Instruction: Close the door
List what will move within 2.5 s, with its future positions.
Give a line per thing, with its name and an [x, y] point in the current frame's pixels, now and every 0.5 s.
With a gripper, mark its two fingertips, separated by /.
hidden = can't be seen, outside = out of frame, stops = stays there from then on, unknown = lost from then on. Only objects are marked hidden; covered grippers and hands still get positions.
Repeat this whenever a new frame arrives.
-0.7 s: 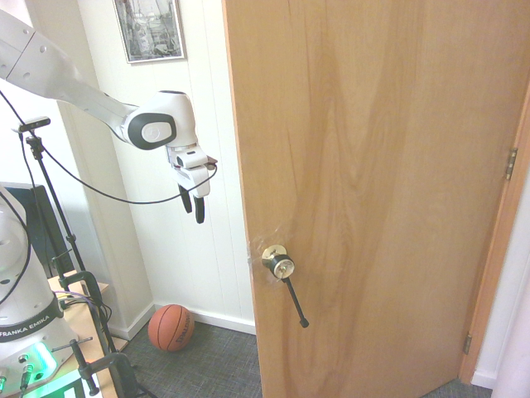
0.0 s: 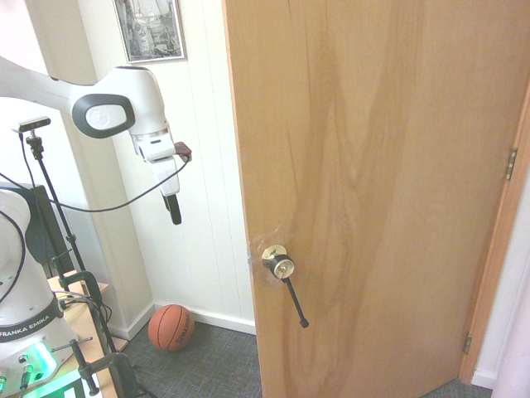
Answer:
wooden door: [374, 191] [374, 191] [374, 191] [373, 188] [371, 184] [369, 180]
gripper: [179, 222]/[173, 209] [177, 242]/[179, 222] [193, 278]/[201, 250] [253, 260]/[258, 230] [271, 235]/[270, 208] [284, 182]/[277, 164]

